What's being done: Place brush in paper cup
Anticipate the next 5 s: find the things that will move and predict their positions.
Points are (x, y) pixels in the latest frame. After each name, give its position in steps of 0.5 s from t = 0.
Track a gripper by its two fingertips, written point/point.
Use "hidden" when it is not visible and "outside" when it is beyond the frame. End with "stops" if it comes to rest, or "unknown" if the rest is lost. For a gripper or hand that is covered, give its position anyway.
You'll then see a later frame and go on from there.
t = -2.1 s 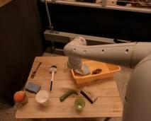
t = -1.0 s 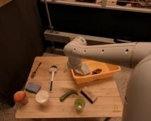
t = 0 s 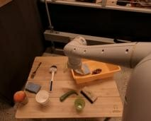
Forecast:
robot's right gripper: (66, 71)/(83, 72) (64, 70)/(81, 70) (47, 64)/(65, 62) (38, 64)/(55, 60) (39, 68)/(54, 65) (42, 74)/(57, 71) (44, 78)/(59, 75) (43, 79)/(58, 76) (43, 77)/(58, 75) (43, 77)/(57, 74) (45, 78)/(55, 75)

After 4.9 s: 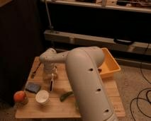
white and black dish brush: (53, 78) (52, 78) (51, 78) (53, 74) (54, 73) (54, 73) (52, 73) (41, 76) (37, 78) (42, 78) (48, 78)
robot's right gripper: (44, 77)/(56, 75) (49, 78)/(52, 77) (50, 78)/(51, 78) (52, 73)/(53, 73) (54, 68)/(55, 68) (54, 69)/(55, 69) (52, 71)/(53, 71) (40, 75)/(41, 75) (35, 77)/(36, 76) (36, 77)/(37, 76) (47, 78)/(48, 77)

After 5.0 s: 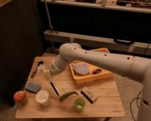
white and black dish brush: (48, 78) (51, 82) (47, 84) (43, 86) (39, 82) (37, 79) (36, 80) (37, 81) (36, 81) (37, 82) (38, 82)
robot's right gripper: (47, 78)/(48, 77) (50, 82)/(51, 81) (53, 88)/(53, 88) (46, 90)/(47, 89) (36, 81)/(37, 80) (35, 75)/(36, 75) (35, 77)/(35, 77) (35, 79)/(36, 79) (34, 79)/(35, 79) (34, 80)/(35, 79) (35, 81)/(36, 80)

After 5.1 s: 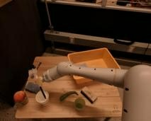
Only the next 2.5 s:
white and black dish brush: (38, 82) (39, 82) (39, 81) (40, 82) (40, 82) (44, 87)
robot's right gripper: (36, 81)/(37, 81) (37, 81)/(37, 81) (37, 81)/(38, 81) (35, 84)/(40, 80) (34, 86)/(43, 77) (38, 85)/(47, 74)

